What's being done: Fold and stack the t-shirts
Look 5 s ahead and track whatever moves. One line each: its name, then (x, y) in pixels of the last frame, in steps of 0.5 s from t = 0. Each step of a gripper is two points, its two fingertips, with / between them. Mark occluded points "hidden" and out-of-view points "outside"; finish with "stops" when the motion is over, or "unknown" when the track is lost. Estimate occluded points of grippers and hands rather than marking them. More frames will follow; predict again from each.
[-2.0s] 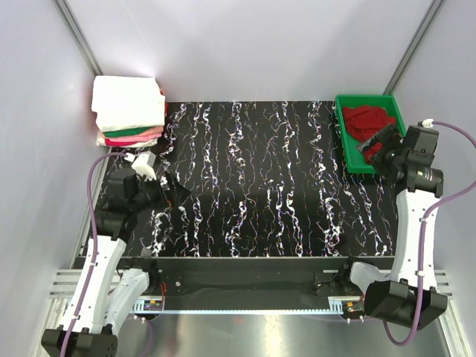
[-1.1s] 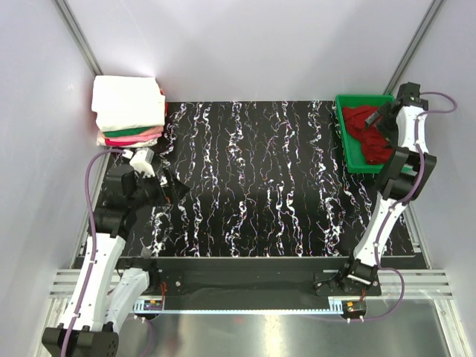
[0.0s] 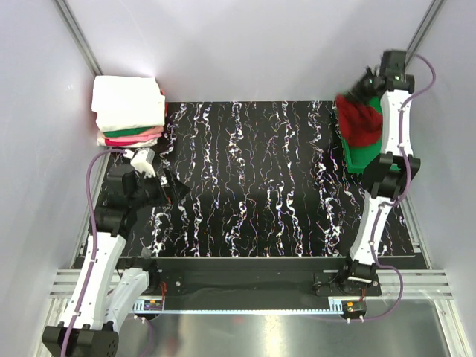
red t-shirt: (360, 122) (310, 151) (297, 159) (297, 159) (297, 159) (297, 159) (297, 159) (293, 162) (289, 166) (281, 166) (271, 176)
robot's left gripper: (168, 191)/(189, 188) (166, 191)/(188, 188) (166, 191)/(188, 188) (165, 191)/(187, 188) (195, 187)/(216, 184) (219, 171)/(235, 167) (230, 174)/(237, 173) (224, 180)/(224, 180) (219, 188)/(219, 188) (196, 171)/(196, 171) (215, 191)/(215, 191)
robot's right gripper: (343, 97)/(343, 97) (346, 100)/(355, 121) (299, 164)/(318, 178) (260, 167)/(283, 171) (283, 182)/(307, 183) (300, 187)/(327, 192) (304, 194)/(330, 200) (289, 199)/(311, 204) (286, 193)/(296, 196) (298, 176)/(298, 176) (334, 186)/(335, 186)

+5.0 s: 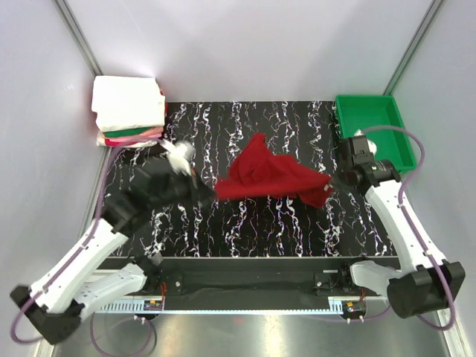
red t-shirt: (271, 175) (265, 193) (267, 193) (267, 193) (272, 177) (277, 178) (275, 179) (270, 176) (253, 166) (240, 186) (246, 231)
robot's left gripper: (215, 192)/(215, 192) (220, 202)/(243, 205) (184, 180)/(206, 174) (181, 175)/(201, 169) (203, 178)/(221, 174) (229, 164)/(245, 159) (239, 165)/(239, 165) (221, 138)/(221, 138) (149, 118)/(149, 118) (120, 110)/(120, 110) (183, 152)/(206, 149)
robot's right gripper: (334, 186)/(336, 187) (298, 192)/(324, 202) (235, 262)/(262, 259) (239, 268)/(239, 268) (314, 194)/(314, 194) (324, 208)/(324, 208) (324, 212)/(324, 212) (331, 178)/(331, 178) (378, 159)/(378, 159) (401, 118)/(401, 118) (299, 128)/(323, 124)

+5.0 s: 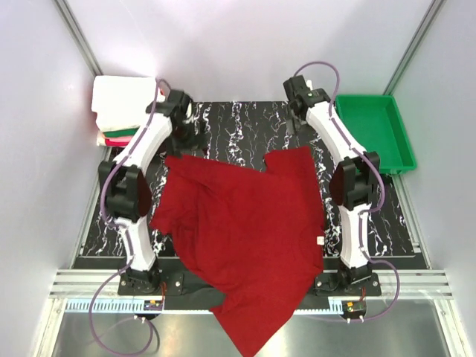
red t-shirt: (247, 235) (249, 234) (249, 234) (252, 203) (256, 184) stops
robot's left gripper: (182, 156)/(206, 153) (174, 184)/(198, 181) (182, 192)/(204, 189) (182, 174)/(203, 168) (173, 178)/(195, 172) (170, 208)/(187, 200) (170, 206)/(183, 199) (177, 203)/(177, 203) (165, 205)/(166, 204) (160, 222)/(162, 221) (160, 224)/(161, 223)
robot's right gripper: (298, 132)/(323, 128) (296, 174)/(322, 178) (282, 188)/(305, 193) (282, 146)/(302, 152) (279, 129)/(298, 134) (287, 134)/(309, 143) (289, 176)/(312, 184) (290, 183)/(313, 191) (292, 200)/(314, 210) (284, 231)/(306, 243) (289, 278)/(311, 282)

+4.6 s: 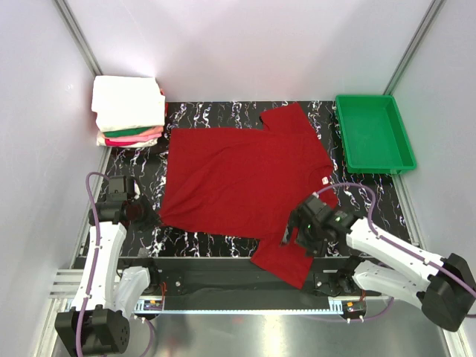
red t-shirt: (253, 186) (253, 186) (252, 185) (251, 182) (252, 169) (252, 164) stops
robot's left gripper: (160, 223)/(161, 222) (161, 224)/(161, 224) (160, 224)/(161, 224) (158, 220)/(159, 220) (163, 206)/(163, 206) (165, 186)/(165, 186) (168, 169)/(168, 169) (167, 167)/(181, 161) (158, 200)/(171, 188) (163, 201)/(172, 190) (169, 198)/(169, 198)
robot's right gripper: (281, 245)/(304, 255) (290, 279)/(308, 282) (297, 275)/(297, 275) (299, 241)/(299, 241) (313, 180)/(313, 180) (314, 150)/(314, 150) (318, 147)/(318, 147) (305, 130)/(327, 136) (314, 182)/(335, 196) (321, 187)/(337, 203) (322, 192)/(334, 204)

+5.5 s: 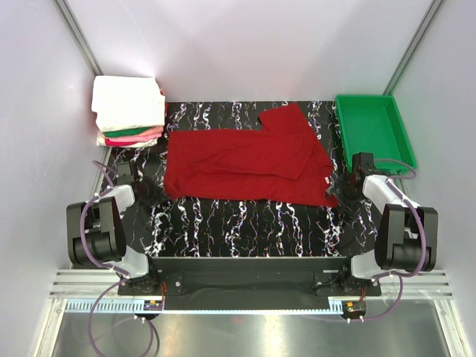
robot's left gripper: (169, 197)/(169, 197) (164, 192)/(164, 192) (157, 190)/(157, 190) (148, 200)/(161, 190) (151, 199)/(166, 192) (157, 204)/(172, 197) (158, 204)/(172, 197) (158, 204)/(172, 197) (159, 204)/(172, 197) (159, 204)/(172, 196) (164, 215)/(178, 201)
robot's right gripper: (326, 198)/(339, 211) (330, 202)/(330, 202) (339, 197)/(339, 197) (331, 183)/(345, 198) (299, 173)/(307, 180) (296, 174)/(303, 180) (297, 176)/(303, 182) (298, 174)/(298, 174) (276, 141)/(283, 146) (295, 154)/(314, 164) (322, 201)/(339, 218)

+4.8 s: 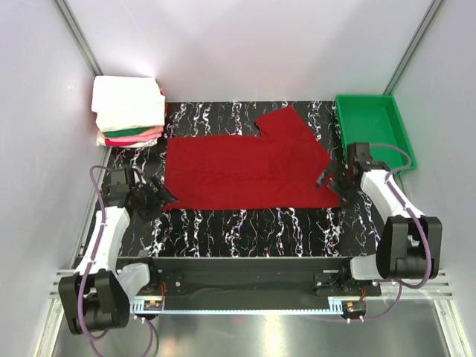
red t-shirt: (254, 167) (254, 167) (254, 172) (256, 184) (257, 196) stops
robot's left gripper: (162, 214)/(177, 201) (167, 210)/(176, 200) (171, 201)/(171, 201) (167, 214)/(168, 213) (151, 230)/(171, 213) (144, 204)/(167, 192) (147, 199)/(169, 188) stops
robot's right gripper: (316, 187)/(336, 203) (323, 197)/(335, 211) (331, 202)/(331, 202) (342, 206)/(343, 207) (332, 190)/(346, 209) (309, 115)/(323, 128) (292, 118)/(302, 127) (276, 123)/(284, 129) (287, 126)/(292, 130) (285, 126)/(292, 130) (282, 128)/(287, 131)

